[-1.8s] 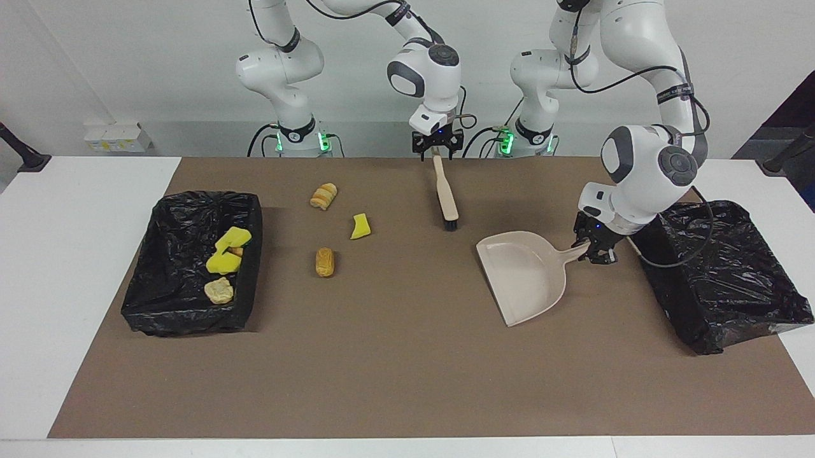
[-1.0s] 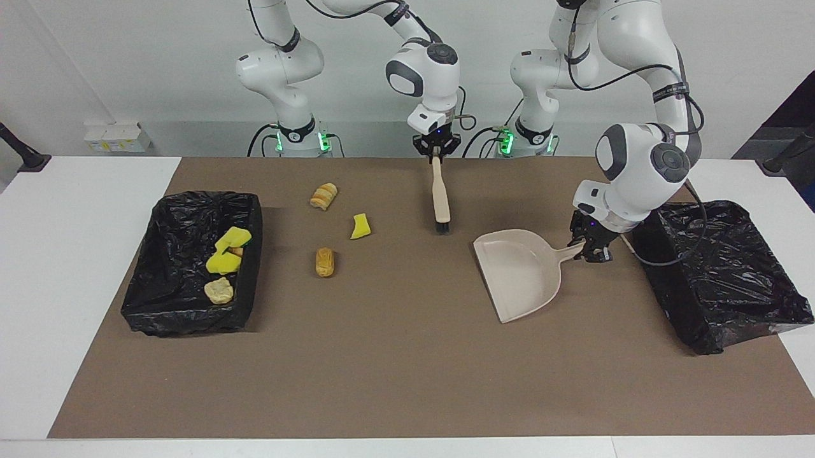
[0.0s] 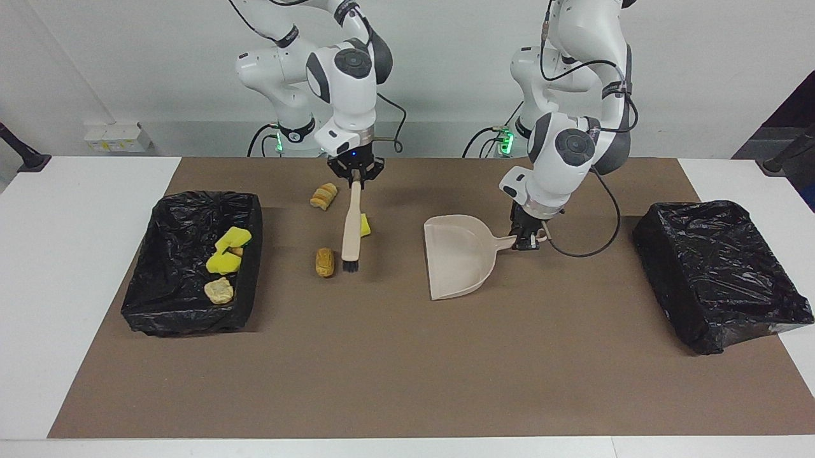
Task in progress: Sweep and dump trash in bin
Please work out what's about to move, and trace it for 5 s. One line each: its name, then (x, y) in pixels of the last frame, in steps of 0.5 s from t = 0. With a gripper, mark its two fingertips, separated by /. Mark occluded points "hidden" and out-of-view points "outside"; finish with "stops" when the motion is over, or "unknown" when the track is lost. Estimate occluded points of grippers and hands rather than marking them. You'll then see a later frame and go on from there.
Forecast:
beige hand brush: (353, 228) (302, 256) (299, 247) (333, 233) (356, 226) (383, 218) (412, 207) (411, 197) (374, 202) (353, 208) (373, 210)
beige dustpan: (461, 254) (450, 244) (440, 235) (434, 229) (434, 228) (434, 228) (435, 229) (439, 232) (442, 229) stops
golden oval nugget: (325, 262) (325, 262) (326, 262) (349, 254) (371, 249) (398, 247) (426, 235) (428, 239) (429, 235) (426, 231) (424, 230)
yellow sponge piece: (360, 226) (360, 226) (360, 226) (361, 226) (374, 222) (384, 221) (387, 224) stops
robot's left gripper: (514, 239)/(517, 249) (499, 228)/(502, 238) (487, 214)/(490, 223) (481, 208)/(485, 216) (481, 207)/(485, 216) (481, 207)/(486, 216) (482, 207)/(486, 216) (484, 210)/(489, 218) (490, 213)/(493, 222) (487, 210)/(489, 218) (486, 208)/(488, 216)
robot's right gripper: (354, 185)/(363, 186) (290, 214)/(300, 213) (288, 205)/(298, 204) (331, 189)/(340, 189) (356, 182)/(365, 182) (383, 176)/(392, 175) (408, 165)/(417, 163) (400, 156)/(409, 153) (360, 163)/(369, 160) (341, 169)/(350, 167) (369, 170)/(378, 169)

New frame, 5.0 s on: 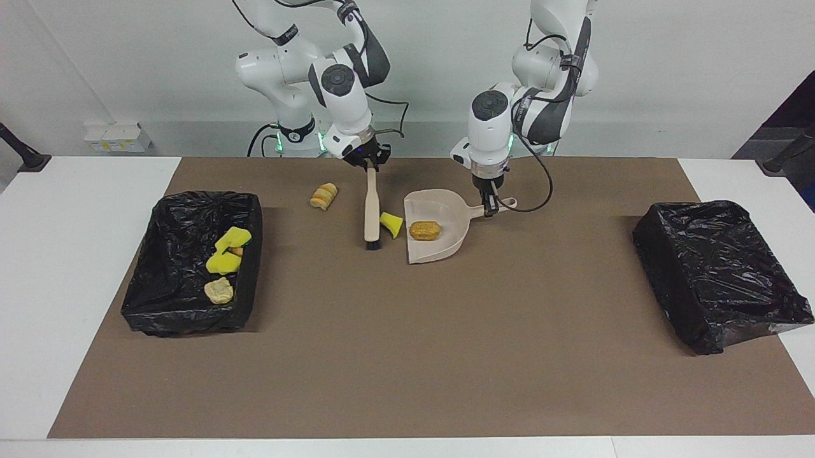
beige hand brush: (372, 210) (408, 200) (415, 196) (368, 190) (319, 189) (296, 186) (296, 181) (321, 177) (352, 191) (361, 191) (334, 177)
beige dustpan: (439, 224) (437, 224) (437, 225) (443, 223) (438, 216) (433, 210) (432, 207) stops
yellow sponge piece: (391, 224) (420, 217) hidden (429, 214) (421, 208) (416, 202) stops
striped croissant: (323, 196) (323, 196) (323, 196) (323, 196) (323, 196) (323, 196) (323, 196) (334, 194) (345, 195) stops
robot's left gripper: (486, 208)/(488, 217) (483, 206)/(486, 215) (485, 211)/(488, 219) (495, 214)/(497, 223) (485, 202)/(488, 211) (476, 192)/(479, 200) (476, 185)/(480, 193) (471, 181)/(475, 189) stops
robot's right gripper: (368, 171)/(376, 170) (406, 158)/(415, 157) (411, 154)/(420, 153) (377, 144)/(386, 143) (320, 145)/(329, 146) (305, 145)/(313, 147) (306, 141)/(314, 143) (329, 137)/(337, 139) (360, 148)/(368, 149) (389, 155)/(397, 156) (348, 136)/(356, 138)

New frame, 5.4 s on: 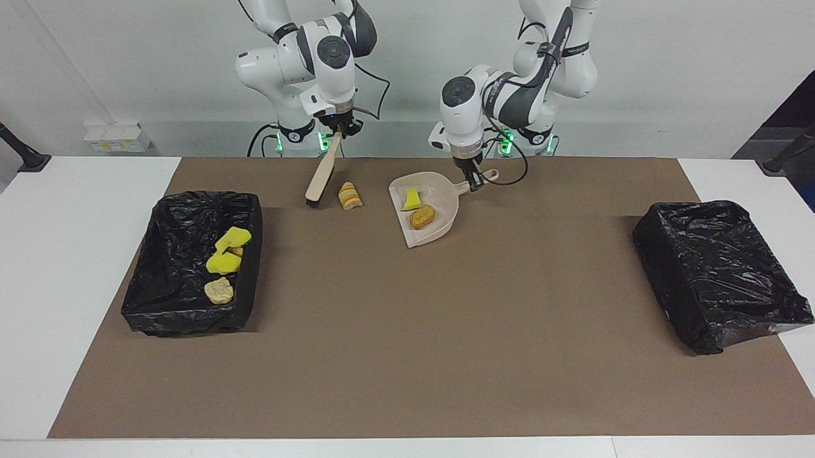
beige hand brush: (322, 173) (350, 190) (383, 200) (410, 196) (414, 189) (406, 189) (377, 198) (325, 205) (320, 204) (399, 191) (438, 193)
beige dustpan: (427, 206) (426, 206) (425, 207) (428, 214) (436, 226) (447, 238) (475, 255) (531, 270) (620, 259) (701, 235) (756, 232)
golden oval nugget: (422, 218) (422, 218) (428, 217) (441, 223) (452, 235) (465, 246) (494, 265) (550, 283) (640, 273) (720, 250) (774, 247)
yellow sponge piece: (411, 200) (411, 200) (416, 197) (429, 197) (436, 205) (444, 218) (470, 233) (524, 246) (611, 235) (692, 214) (745, 210)
striped croissant: (349, 196) (371, 207) (399, 216) (426, 221) (437, 225) (448, 235) (475, 252) (529, 267) (617, 256) (697, 233) (751, 232)
robot's left gripper: (469, 183)/(473, 191) (468, 184)/(472, 191) (468, 183)/(472, 191) (472, 196)/(476, 205) (480, 206)/(484, 214) (493, 215)/(498, 223) (520, 232)/(525, 241) (586, 247)/(593, 258) (684, 238)/(691, 250) (767, 220)/(774, 231) outside
robot's right gripper: (337, 134)/(345, 137) (357, 152)/(365, 154) (395, 170)/(403, 171) (416, 155)/(425, 155) (412, 152)/(421, 151) (401, 150)/(409, 148) (379, 161)/(388, 160) (326, 162)/(336, 162) (320, 162)/(330, 161) (391, 152)/(400, 152) (432, 154)/(441, 154)

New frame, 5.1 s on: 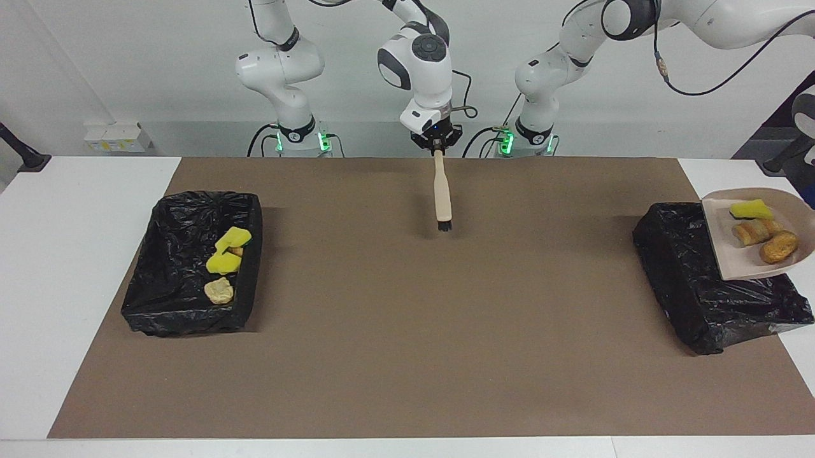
beige dustpan: (762, 232) (771, 238) (799, 217) (796, 215) (728, 238) (666, 263) (606, 287) (537, 306) (474, 310) (450, 310) (440, 313)
golden oval nugget: (779, 247) (734, 278) stops
yellow sponge piece: (751, 210) (733, 229) (725, 232) (723, 233) hidden hidden (723, 233) stops
striped croissant: (756, 232) (731, 256) (732, 259) (732, 260) hidden hidden (732, 260) stops
robot's left gripper: outside outside outside outside (807, 193)/outside (717, 219)/(729, 229) (632, 232)/(646, 238) (538, 248)/(551, 250) (460, 254)/(472, 255) (437, 258)/(449, 259) (424, 260)/(441, 259)
robot's right gripper: (433, 154)/(442, 154) (432, 159)/(441, 158) (431, 160)/(440, 160) (430, 161)/(444, 161) (426, 164)/(456, 164) (399, 166)/(432, 168) (326, 157)/(365, 159) (270, 169)/(313, 175) (241, 172)/(286, 177) (228, 166)/(272, 171) (219, 163)/(263, 167)

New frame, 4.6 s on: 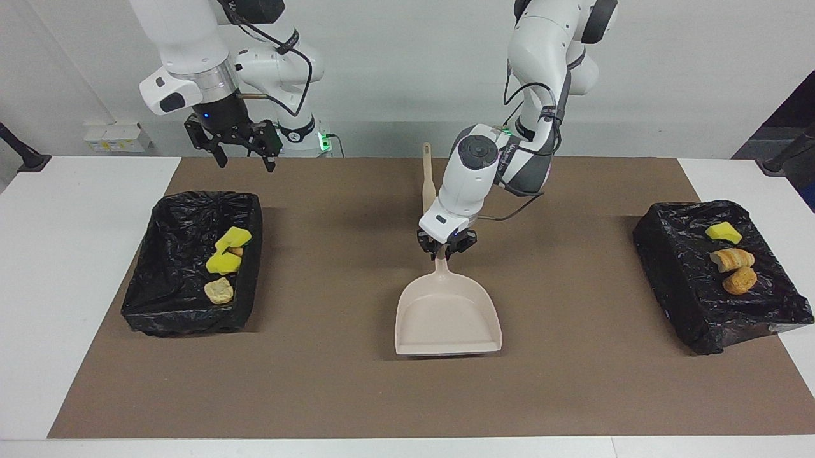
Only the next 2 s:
robot's left gripper: (433, 258)/(445, 258) (423, 260)/(446, 259) (478, 267)/(514, 261) (559, 272)/(597, 267) (611, 235)/(654, 236)
robot's right gripper: (225, 164)/(269, 169) (217, 163)/(261, 168) (209, 162)/(253, 167) stops

